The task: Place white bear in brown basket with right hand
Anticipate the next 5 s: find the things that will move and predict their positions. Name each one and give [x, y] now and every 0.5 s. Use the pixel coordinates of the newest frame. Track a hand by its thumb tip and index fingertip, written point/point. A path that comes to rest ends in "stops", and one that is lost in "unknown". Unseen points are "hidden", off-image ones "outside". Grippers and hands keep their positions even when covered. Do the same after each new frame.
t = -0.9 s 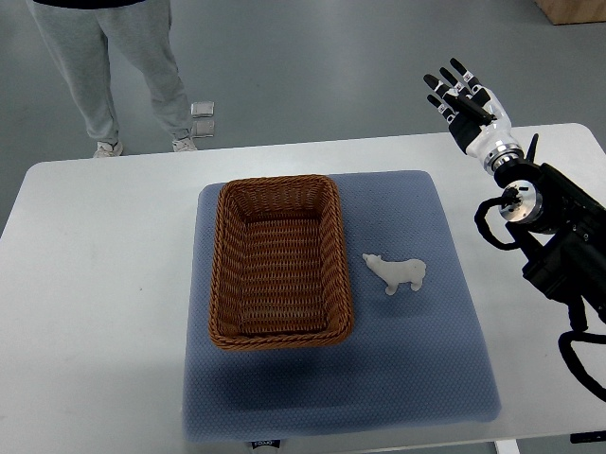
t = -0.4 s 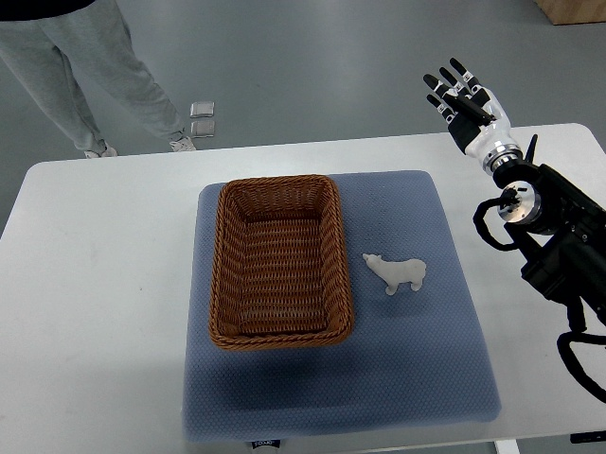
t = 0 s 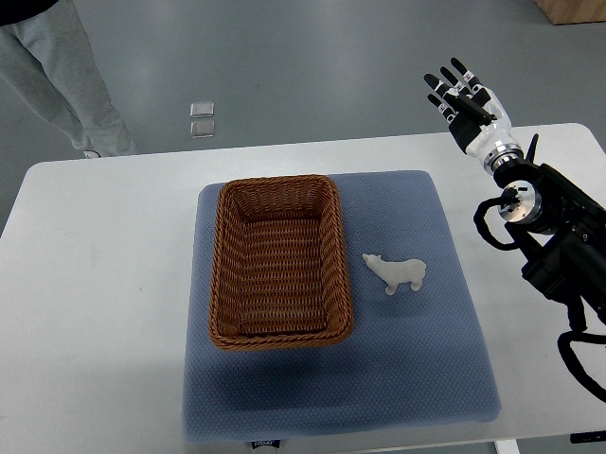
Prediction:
black and white robot hand: [446, 96]/[454, 60] [450, 95]/[456, 60] [447, 72]/[470, 30] [406, 95]/[417, 40] [408, 186]/[375, 121] [426, 239]/[373, 187] [419, 277]/[369, 226] [401, 294]/[355, 245] [400, 295]/[357, 255] [398, 292]/[363, 263] [393, 287]/[372, 257]

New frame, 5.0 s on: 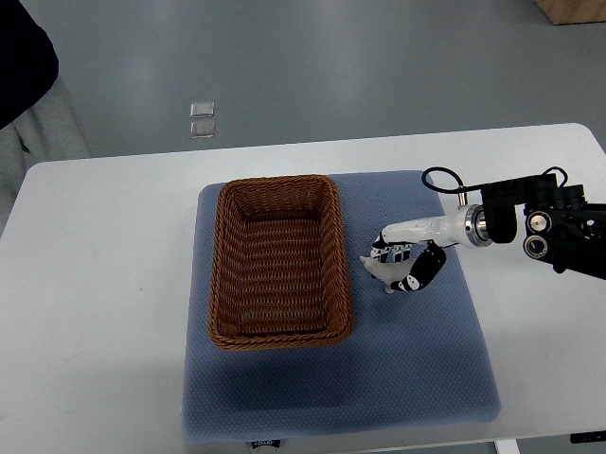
white toy bear: [393, 272] [404, 251] [373, 213] [293, 225] [270, 263] [267, 279] [268, 284] stops
black and white robot hand: [393, 287]/[372, 257] [403, 267]/[384, 237] [373, 228]/[352, 198] [299, 241]/[272, 212] [278, 280]/[251, 253] [275, 295]/[248, 270] [285, 304]/[240, 274] [299, 267]/[245, 224] [315, 180]/[290, 116] [343, 51]/[364, 6] [414, 59]/[438, 54]

